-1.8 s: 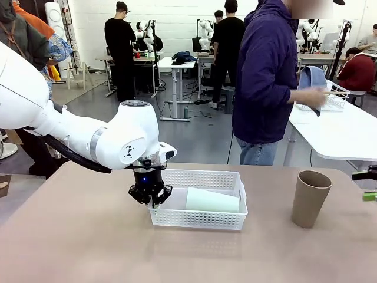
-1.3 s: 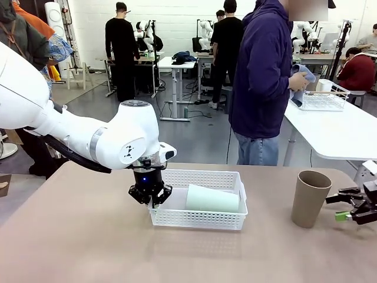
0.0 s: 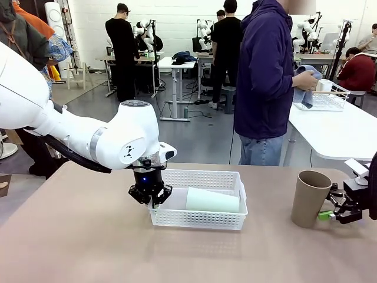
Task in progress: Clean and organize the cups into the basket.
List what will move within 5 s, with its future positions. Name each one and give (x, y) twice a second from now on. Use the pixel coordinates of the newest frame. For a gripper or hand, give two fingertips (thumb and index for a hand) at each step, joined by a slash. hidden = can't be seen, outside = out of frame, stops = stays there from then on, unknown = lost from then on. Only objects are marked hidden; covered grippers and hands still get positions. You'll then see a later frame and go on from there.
brown cup: (310, 199) (310, 199) (311, 199) (308, 189) (302, 151) (297, 143) (291, 144) (246, 149) (222, 163) (217, 172) (215, 180)
blue cloth: (306, 85) (314, 91) (312, 94) (310, 97) (311, 93) (316, 87) (322, 81) hidden (324, 96) (321, 89) (318, 79)
hand on the left: (313, 72)/(318, 81) (329, 77)/(332, 79) (320, 78)/(323, 83) (319, 77)/(322, 81) (319, 75)/(320, 81) (316, 71)/(318, 77) (312, 67)/(316, 72) outside outside outside outside
hand on the right: outside (310, 71)/(315, 74) (311, 72)/(315, 76) (315, 71)/(320, 74) (311, 68)/(318, 72) (312, 66)/(318, 69) (313, 64)/(318, 66) outside outside outside outside
robot's right gripper: (307, 198)/(319, 216) (298, 201)/(310, 219) (298, 209)/(301, 213) (297, 195)/(306, 208) (291, 155)/(297, 166) (291, 154)/(297, 165) (289, 153)/(295, 165) (246, 154)/(248, 164) (231, 172)/(231, 178) (223, 181)/(224, 186) (223, 187)/(224, 192)

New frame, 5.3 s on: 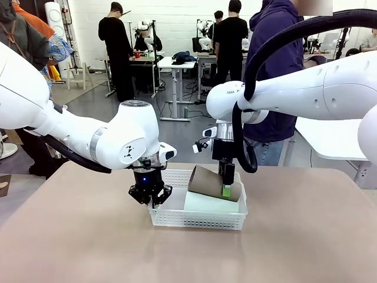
brown cup: (214, 184) (213, 185) (212, 185) (211, 185) (207, 188) (203, 190) stops
brown cup: hidden hidden hidden hidden hidden hidden hidden (311, 86) (313, 88) (313, 104) (308, 139)
blue cloth: (316, 74) (315, 75) (314, 76) (312, 72) (312, 72) (322, 98) (318, 98) (320, 96) (323, 98) (324, 102) (322, 103)
hand on the left: (313, 62)/(317, 65) (314, 64)/(317, 67) (315, 63)/(318, 68) (313, 58)/(319, 65) (313, 57)/(317, 64) outside outside (323, 73)/(332, 73) (325, 75)/(335, 76) (323, 91)/(333, 93) (313, 123)/(321, 130)
robot's right gripper: (223, 190)/(226, 195) (222, 192)/(226, 197) (221, 192)/(224, 197) (219, 190)/(222, 197) (219, 190)/(223, 197) (218, 182)/(222, 190) (234, 169)/(239, 181) (273, 150)/(285, 167) (320, 153)/(339, 173) (338, 173)/(355, 190) (341, 175)/(357, 192)

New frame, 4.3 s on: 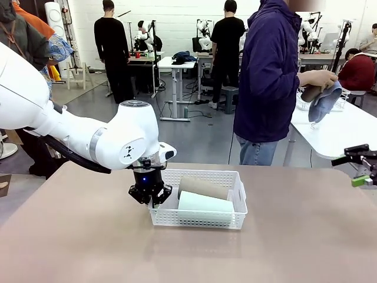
brown cup: (315, 90) (310, 125) (305, 161) (299, 196) stops
blue cloth: (325, 101) (323, 103) (321, 104) (320, 106) (310, 100) (300, 94) (300, 94) (300, 95) (305, 96) (312, 95) (316, 98)
hand on the left: (327, 78)/(338, 78) (317, 110)/(326, 115) (307, 142)/(314, 152) (296, 175)/(303, 188) (302, 123)/(308, 133) (307, 72)/(313, 78) (307, 72)/(312, 78) (307, 72)/(312, 77) (313, 73)/(318, 79) (323, 76)/(329, 80) (330, 71)/(335, 75)
hand on the right: outside outside outside (314, 97)/(323, 92) (308, 83)/(316, 82) (303, 69)/(308, 73) (301, 68)/(307, 72) (301, 68)/(307, 71) (305, 69)/(311, 72) (311, 69)/(317, 72) (315, 68)/(321, 70)
robot's right gripper: (334, 166)/(353, 184) (342, 175)/(358, 192) (340, 175)/(356, 192) (340, 175)/(356, 192) (340, 175)/(356, 192) (337, 184)/(352, 201) (323, 198)/(335, 213) (312, 193)/(322, 208) (304, 194)/(316, 211) (295, 198)/(308, 215) (289, 199)/(302, 216)

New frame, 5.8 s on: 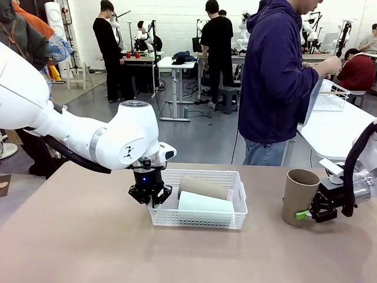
brown cup: (300, 197) (300, 195) (303, 163) (303, 158) (295, 153) (268, 152) (232, 157) (217, 163) (208, 168) (207, 173) (211, 177)
blue cloth: (312, 96) (322, 106) (346, 91) (338, 113) (333, 126) hidden (342, 128) (341, 129) (341, 130) (343, 133) (346, 133)
hand on the left: (338, 58)/(341, 64) (355, 71)/(359, 76) (371, 67)/(375, 73) (373, 96)/(376, 103) (373, 114)/(376, 120) outside (337, 125)/(342, 132) (343, 123)/(348, 129) (352, 120)/(357, 124) (359, 130)/(366, 135) (357, 131)/(366, 136)
hand on the right: (318, 64)/(324, 65) (325, 72)/(330, 69) (336, 62)/(342, 58) outside outside outside (317, 113)/(319, 111) outside outside (330, 126)/(336, 128) (343, 126)/(352, 128)
robot's right gripper: (286, 205)/(292, 213) (286, 198)/(297, 213) (288, 170)/(299, 180) (288, 166)/(299, 176) (288, 165)/(299, 176) (256, 156)/(265, 165) (232, 170)/(236, 175) (220, 171)/(221, 175) (216, 174)/(217, 183) (216, 176)/(216, 186) (220, 180)/(221, 191)

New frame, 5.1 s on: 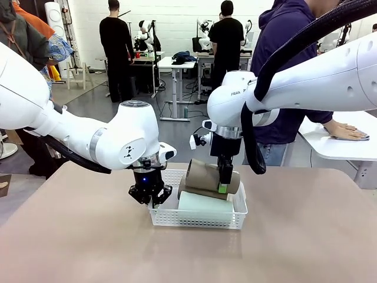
brown cup: (212, 177) (213, 180) (215, 185) stops
hand on the left: (356, 131)/(366, 136) (328, 124)/(333, 129) (287, 151)/(282, 156) (290, 147)/(285, 153) (287, 152)/(281, 157) (289, 155)/(281, 159) (290, 158)/(282, 162) (290, 159)/(281, 163) (289, 158)/(280, 162) stops
robot's right gripper: (220, 180)/(221, 191) (223, 182)/(223, 194) (224, 180)/(224, 193) (226, 173)/(227, 187) (258, 144)/(265, 161) (316, 156)/(330, 175) (328, 163)/(339, 182) stops

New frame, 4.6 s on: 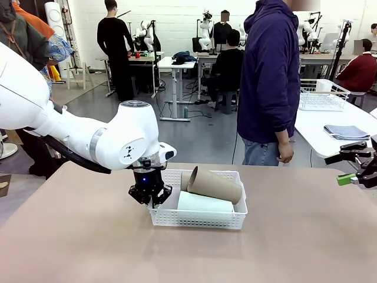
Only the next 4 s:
white plastic basket: (199, 199) (199, 199) (199, 199) (199, 199) (199, 199) (199, 199) (187, 197) (157, 190) (114, 188)
mint green cup: (204, 206) (204, 206) (204, 206) (204, 206) (204, 206) (204, 206) (193, 204) (163, 199) (121, 197)
brown cup: (204, 187) (204, 187) (204, 187) (204, 187) (204, 187) (204, 187) (193, 185) (166, 180) (126, 177)
brown cup: (214, 185) (214, 185) (214, 185) (214, 185) (214, 185) (214, 185) (203, 183) (174, 179) (133, 176)
robot's left gripper: (155, 212)/(154, 212) (155, 212)/(154, 212) (155, 212)/(154, 212) (155, 212)/(154, 212) (155, 212)/(154, 212) (155, 212)/(154, 212) (155, 212)/(154, 212) (112, 201)/(111, 201) (66, 198)/(65, 198)
robot's right gripper: (327, 163)/(338, 181) (328, 163)/(339, 181) (369, 164)/outside outside outside outside stops

